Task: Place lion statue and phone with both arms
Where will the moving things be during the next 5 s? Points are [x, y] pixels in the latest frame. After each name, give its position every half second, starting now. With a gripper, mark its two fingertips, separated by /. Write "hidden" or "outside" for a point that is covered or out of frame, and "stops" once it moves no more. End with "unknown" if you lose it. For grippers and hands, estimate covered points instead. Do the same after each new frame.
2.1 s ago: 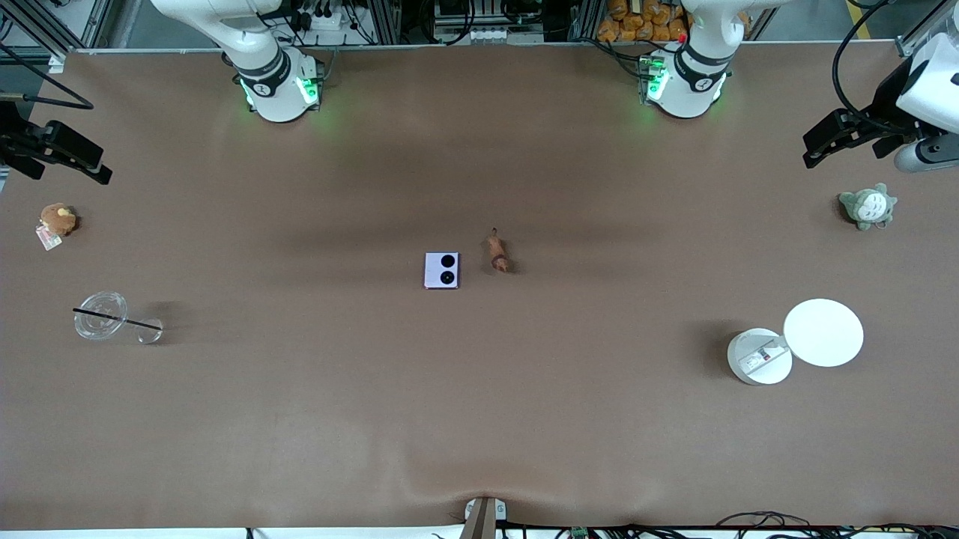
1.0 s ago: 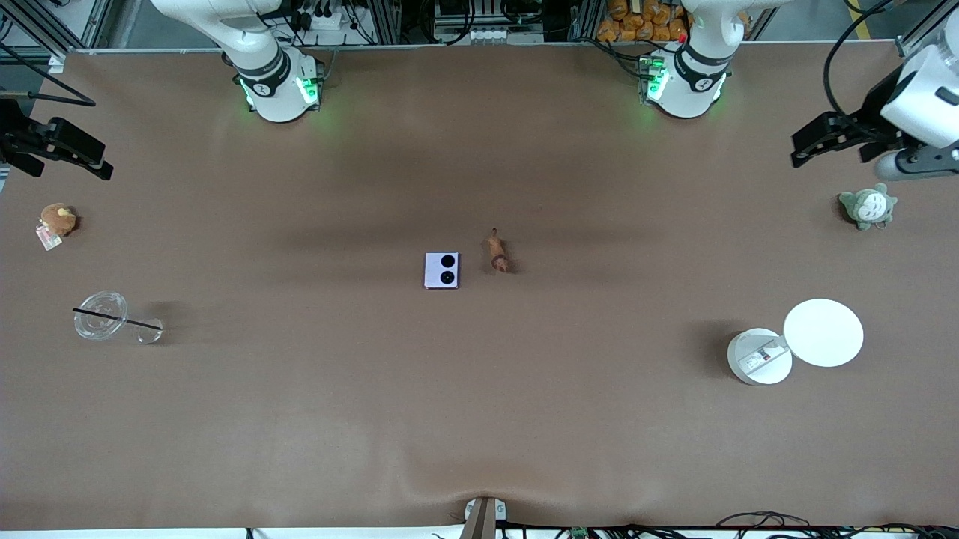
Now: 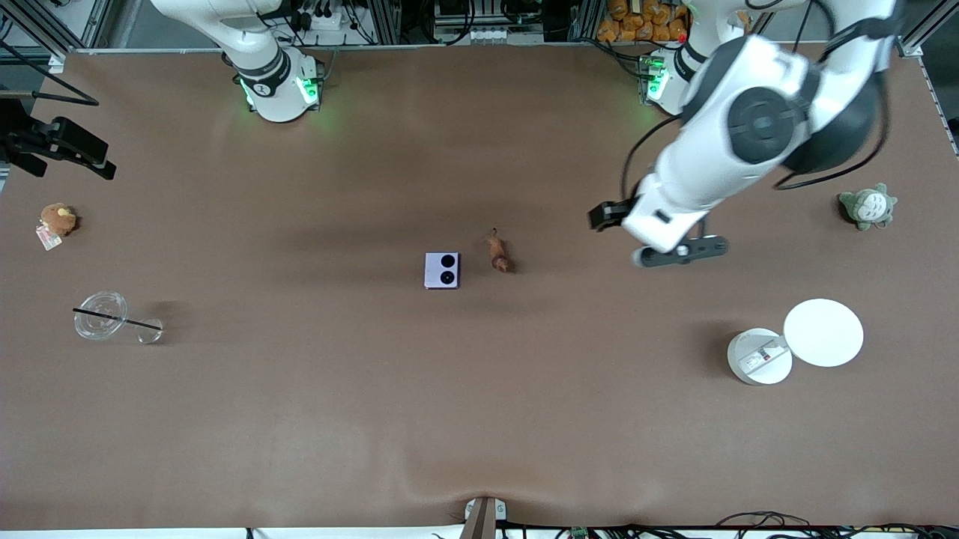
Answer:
robot's left gripper: [601, 228]/[650, 220] [537, 247]/[583, 233] [486, 256]/[528, 241] [479, 262]/[518, 248] [482, 269]/[518, 255] [489, 264]/[508, 257] [510, 274]/[525, 270] [603, 317]/[620, 314] [680, 347]/[698, 346] [693, 357]/[710, 357] [691, 361]/[720, 360]
robot's right gripper: [47, 171]/[110, 173] [48, 169]/[111, 171] [48, 168]/[111, 171] [48, 168]/[111, 171] [48, 168]/[111, 171] [49, 168]/[112, 170] [49, 168]/[112, 170] [60, 173]/[122, 175] [149, 188]/[206, 180] [256, 228]/[307, 218] [366, 264]/[412, 256]

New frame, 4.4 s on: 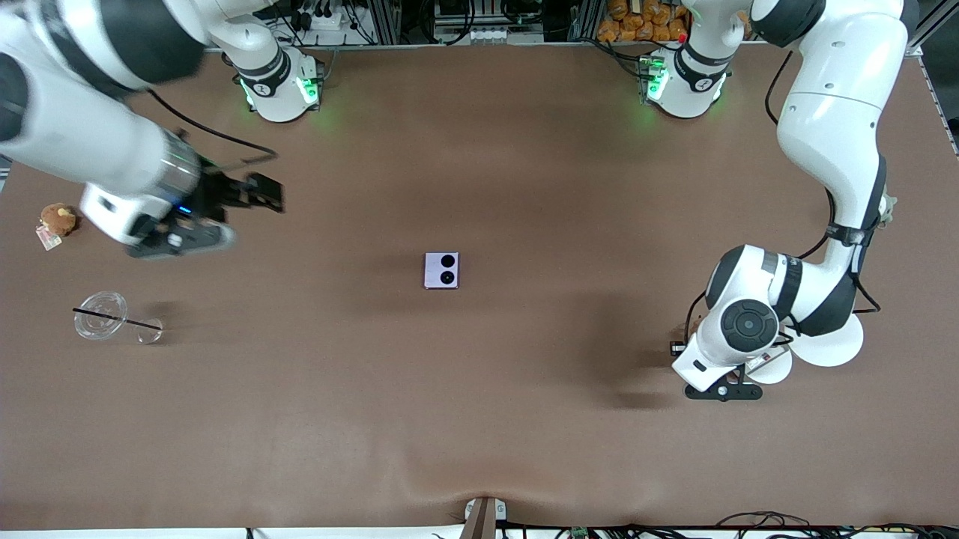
lavender folded phone: [441, 269] [441, 269] [441, 269] [441, 269] [441, 269] [441, 269] [436, 273] [431, 277] [376, 296] [281, 321] [224, 325]
robot's left gripper: [692, 355]/[710, 355] [693, 359]/[715, 358] [687, 357]/[737, 355] [735, 293]/[794, 283] [790, 241]/[853, 226] [849, 202]/[917, 191] [865, 180]/[933, 171] [869, 179]/[936, 169] [872, 187]/[938, 178] [863, 199]/[928, 190] [852, 199]/[918, 191]
robot's right gripper: [228, 216]/[281, 206] [348, 257]/[396, 249] [407, 281]/[448, 272] [414, 284]/[452, 276] [414, 276]/[451, 268] [419, 273]/[456, 267] [425, 271]/[462, 266] [428, 270]/[461, 268] [364, 291]/[400, 295] [251, 321]/[288, 326] [205, 322]/[239, 325]

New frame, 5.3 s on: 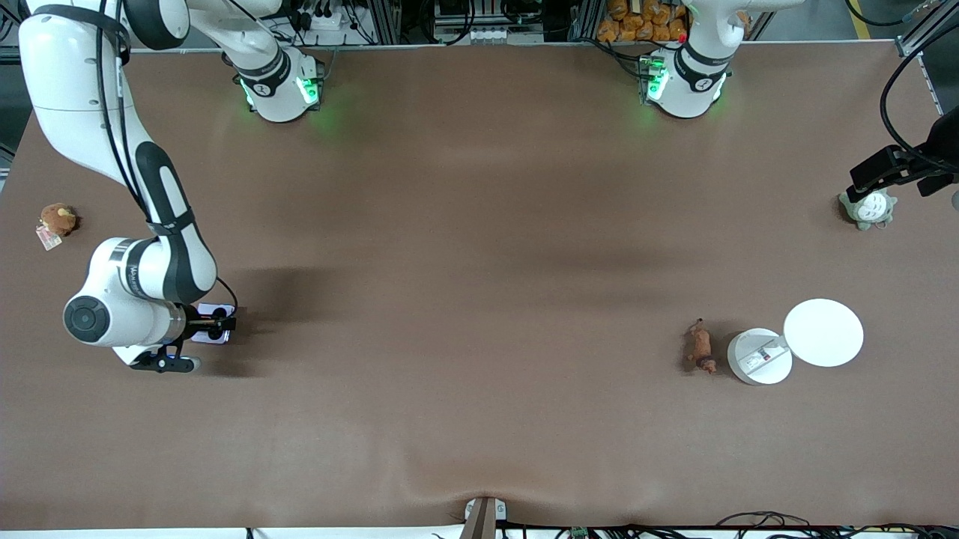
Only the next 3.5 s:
robot's left gripper: [854, 199]/[919, 191] [853, 201]/[919, 194] [836, 201]/[903, 196] [835, 200]/[901, 195] [820, 197]/[886, 194] [817, 196]/[884, 193] [820, 190]/[887, 187] [828, 189]/[895, 186]
robot's right gripper: [196, 321]/[229, 323] [195, 320]/[228, 320] [185, 324]/[224, 322] [160, 328]/[205, 322] [65, 264]/[125, 255] [35, 176]/[100, 171] [50, 159]/[113, 154] [49, 161]/[115, 157]

